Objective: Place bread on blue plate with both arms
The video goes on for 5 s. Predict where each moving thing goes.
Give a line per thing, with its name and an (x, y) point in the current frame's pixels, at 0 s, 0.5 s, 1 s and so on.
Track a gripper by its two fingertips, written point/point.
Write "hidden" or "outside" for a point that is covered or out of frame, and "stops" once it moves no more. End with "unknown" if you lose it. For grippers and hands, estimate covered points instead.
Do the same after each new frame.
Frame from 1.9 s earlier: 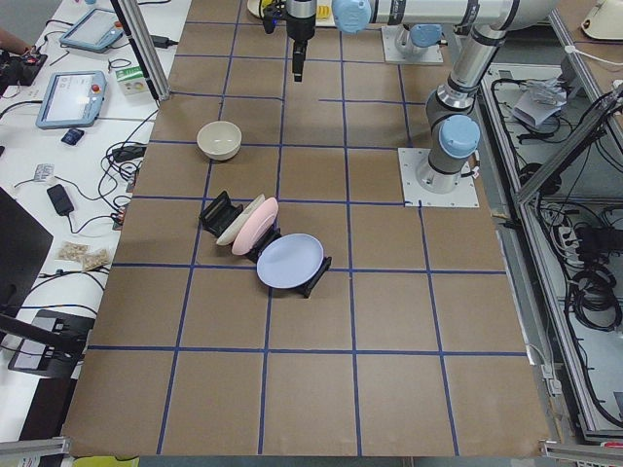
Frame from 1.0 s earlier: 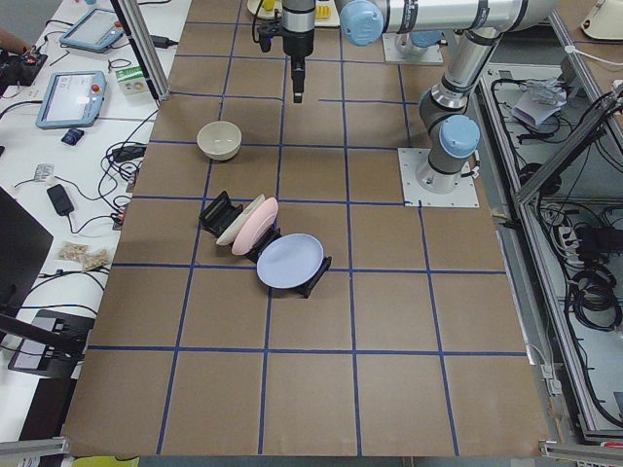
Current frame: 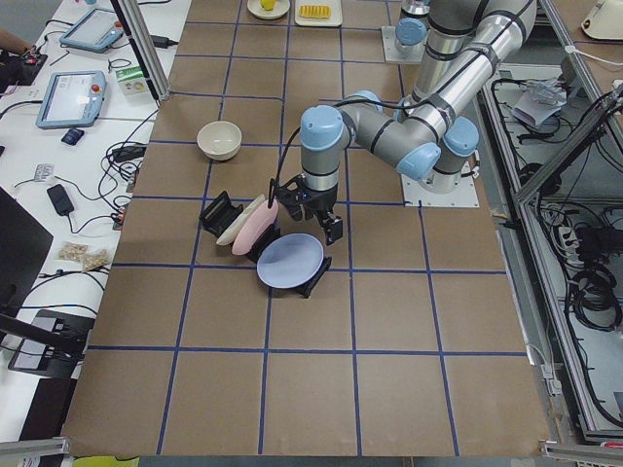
blue plate: (290, 261) (290, 261) (290, 261) (290, 261) (290, 261) (290, 261) (291, 260) (291, 260) (295, 254) (310, 234) (311, 190)
yellow ridged bread: (314, 12) (314, 12) (314, 12) (314, 12) (314, 12) (314, 10) (313, 7) (313, 4) (311, 2) (307, 0) (304, 2)
robot's left gripper: (329, 242)/(310, 219) (329, 267)/(310, 245) (320, 285)/(302, 264) (318, 288)/(302, 269) (316, 286)/(305, 272) (313, 282)/(308, 276) (311, 280)/(309, 277) (308, 278)/(308, 278) (309, 277)/(309, 277) (325, 261)/(325, 261) (340, 198)/(340, 198)
robot's right gripper: outside (311, 3)/outside (314, 10)/outside (313, 15)/(314, 4) (313, 19)/(314, 8) (315, 19)/(315, 12) (315, 14)/(315, 12) (314, 8)/(314, 6) (309, 5)/(310, 4) (302, 1)/outside (301, 6)/(302, 5)

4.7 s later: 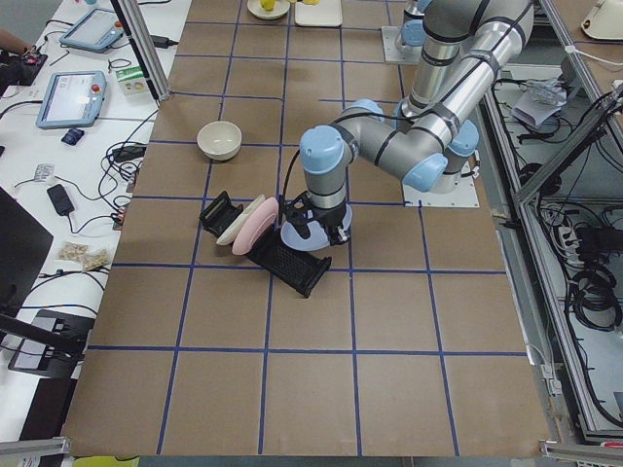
blue plate: (316, 226) (307, 166) (297, 105) (291, 90) (288, 88) (292, 93) stops
yellow ridged bread: (306, 0) (303, 3) (301, 5) (301, 9) (300, 14) (297, 23) (297, 38) (300, 60) (302, 82) (302, 91) (301, 94)
robot's left gripper: (334, 240)/(334, 240) (334, 170)/(334, 170) (309, 116)/(309, 116) (296, 104)/(296, 104) (300, 103)/(300, 103) (303, 106)/(302, 103) (294, 98)/(286, 80) (300, 94)/(298, 75) (303, 79)/(306, 60) (301, 69)/(303, 50) (297, 66)/(299, 46)
robot's right gripper: (301, 3)/(302, 2) (300, 8)/(301, 6) (298, 14)/(300, 12) (300, 17)/(301, 15) (300, 20)/(301, 18) (298, 27)/(300, 26) (297, 49)/(297, 48) (297, 79)/(297, 77) (302, 93)/(302, 91) (301, 99)/(301, 94) (298, 97)/(299, 83)

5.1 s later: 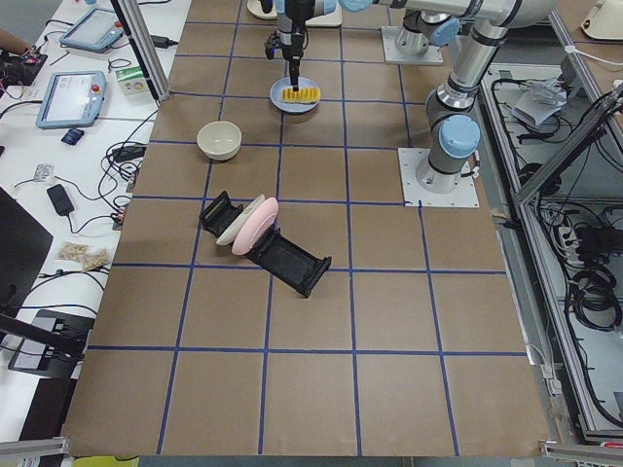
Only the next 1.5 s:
robot's right gripper: (297, 92)/(298, 78) (293, 44)/(295, 31) (299, 2)/outside outside

